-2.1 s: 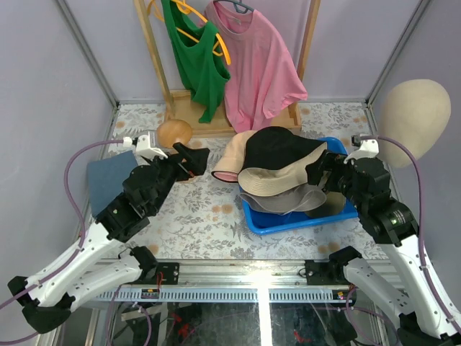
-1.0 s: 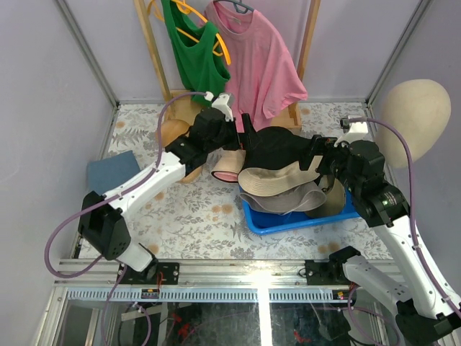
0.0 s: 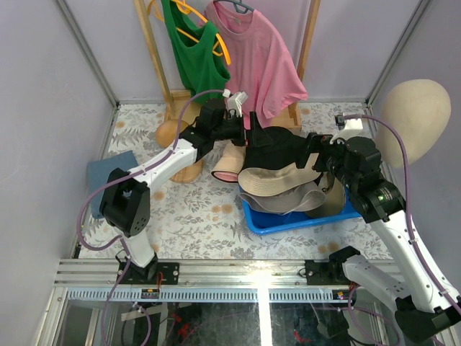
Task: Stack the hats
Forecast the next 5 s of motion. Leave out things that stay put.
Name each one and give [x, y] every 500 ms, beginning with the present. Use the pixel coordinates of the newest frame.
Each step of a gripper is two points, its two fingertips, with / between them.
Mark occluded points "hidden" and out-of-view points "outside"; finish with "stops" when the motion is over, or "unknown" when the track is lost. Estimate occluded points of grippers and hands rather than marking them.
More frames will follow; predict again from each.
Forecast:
black bucket hat: [282, 160] [282, 159] [272, 143] [213, 127] [165, 120] [162, 129] [168, 133] [171, 133] [171, 132] [171, 129] [171, 123]
robot's left gripper: [257, 140]/[272, 140] [265, 138]/[268, 138] [261, 122]/[262, 122] [206, 90]/[208, 91] [155, 97]/[159, 96] [155, 96]/[159, 96] [166, 104]/[169, 104] [178, 109]/[181, 109] [180, 113]/[180, 113] [166, 107]/[166, 107] [173, 99]/[173, 99]
robot's right gripper: [293, 149]/[319, 148] [293, 149]/[319, 148] [294, 149]/[320, 148] [295, 149]/[320, 147] [291, 149]/[315, 147] [289, 149]/[314, 147] [288, 151]/[312, 149] [287, 151]/[311, 150] [285, 150]/[309, 149] [280, 147]/[302, 145] [272, 147]/[293, 145]

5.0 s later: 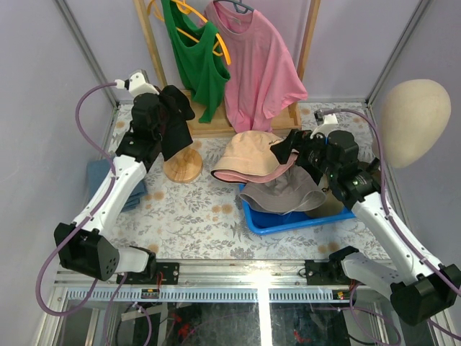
black bucket hat: [171, 123] [172, 122] [172, 121] [171, 121] [171, 121] [171, 123] [172, 124] [175, 131] [178, 144] [180, 151] [181, 152]
robot's left gripper: [173, 99]/[173, 99] [178, 98]/[178, 98] [175, 95]/[175, 95] [169, 95]/[169, 95] [170, 96]/[170, 96] [168, 96]/[168, 96] [169, 97]/[169, 97] [176, 104]/[176, 104] [182, 123]/[182, 123] [173, 129]/[181, 121] [156, 130]/[166, 122]
robot's right gripper: [272, 147]/[292, 145] [245, 151]/[262, 147] [208, 162]/[221, 153] [186, 152]/[199, 140] [180, 145]/[191, 134] [184, 132]/[187, 130] [191, 121]/[191, 121] [199, 126]/[199, 125] [208, 143]/[208, 142] [213, 150]/[214, 150] [216, 156]/[218, 155]

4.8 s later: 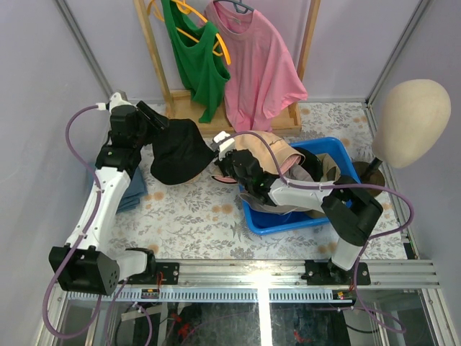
robot's left gripper: [158, 128]/[167, 119] [157, 140]/[167, 132] [158, 141]/[168, 134] [158, 140]/[168, 132] [159, 137]/[169, 130] [159, 137]/[169, 130] [159, 137]/[168, 130] [150, 138]/[161, 129] [156, 117]/[170, 107] [223, 113]/[239, 110] [233, 131]/[247, 129]
robot's right gripper: [216, 155]/[216, 155] [215, 161]/[227, 152] [225, 158]/[240, 147] [180, 130]/[196, 119] [188, 139]/[203, 130] [194, 143]/[209, 135] [198, 141]/[214, 133] [202, 142]/[217, 134] [211, 131]/[229, 123] [253, 121]/[274, 117] [260, 136]/[276, 133]

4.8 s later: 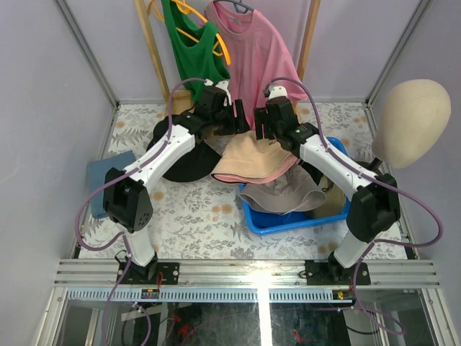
peach bucket hat: [255, 154] [254, 154] [255, 152] [256, 150] [258, 151] [260, 151] [261, 152] [264, 152] [265, 151] [269, 149] [273, 146]
pink bucket hat: [257, 159] [257, 159] [257, 159] [258, 159] [259, 159] [260, 159] [262, 159] [263, 159] [264, 159] [265, 157] [267, 156]
robot's left gripper: [233, 130]/[248, 128] [233, 133]/[246, 131] [235, 134]/[246, 133] [241, 136]/[252, 135] [249, 137]/[255, 137] [248, 130]/[250, 130] [244, 133]/[254, 133] [253, 132]/[257, 132] [254, 129]/[256, 129] [260, 124]/[261, 125] [262, 116]/[263, 117]
robot's right gripper: [260, 130]/[279, 126] [263, 137]/[270, 136] [266, 132]/[269, 132] [270, 128]/[272, 128] [272, 130]/[274, 130] [274, 131]/[276, 130] [277, 130]/[279, 129] [277, 130]/[279, 130] [280, 132]/[281, 132] [287, 130]/[289, 129] [292, 122]/[294, 121]

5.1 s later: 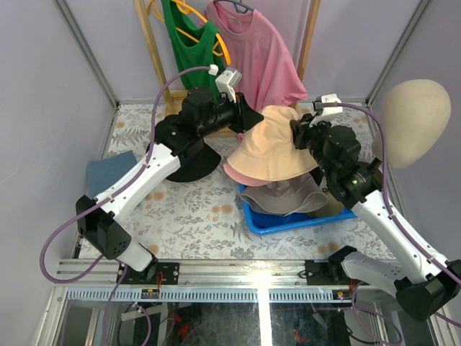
peach bucket hat: [274, 145] [272, 137] [268, 129] [265, 119] [241, 109] [199, 99] [166, 102] [172, 125] [180, 139] [182, 141] [181, 143]
robot's left gripper: [262, 117]/[264, 117] [262, 110]/[263, 110] [256, 101]/[257, 101] [245, 91]/[249, 92] [216, 83]/[228, 84] [173, 83]/[188, 80] [141, 99]/[156, 94] [138, 107]/[154, 102] [138, 111]/[155, 104] [141, 116]/[158, 104] [139, 131]/[151, 113]
robot's right gripper: [292, 121]/[294, 121] [292, 111]/[294, 111] [287, 102]/[289, 101] [276, 89]/[278, 88] [250, 77]/[251, 76] [203, 57]/[205, 57] [165, 70]/[166, 70] [171, 103]/[172, 102] [186, 111]/[187, 111] [191, 126]/[195, 124] [185, 130]/[192, 126]

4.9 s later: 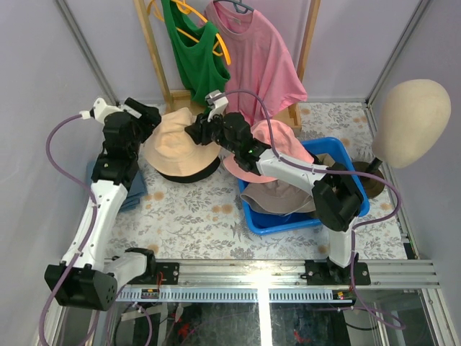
robot's left gripper: [142, 125]/[156, 109] [141, 141]/[149, 121] [141, 159]/[144, 138] [142, 168]/[142, 147] [145, 165]/[142, 145] [148, 161]/[145, 144] [149, 159]/[147, 151] [148, 157]/[147, 153] [149, 161]/[149, 160] [150, 163]/[150, 163] [150, 165]/[150, 163]
robot's right gripper: [186, 129]/[192, 125] [187, 135]/[196, 129] [199, 128]/[211, 122] [209, 129]/[220, 127] [209, 130]/[219, 131] [211, 127]/[219, 132] [208, 129]/[216, 134] [207, 129]/[215, 135] [208, 132]/[216, 138] [206, 133]/[214, 139] [209, 140]/[213, 144]

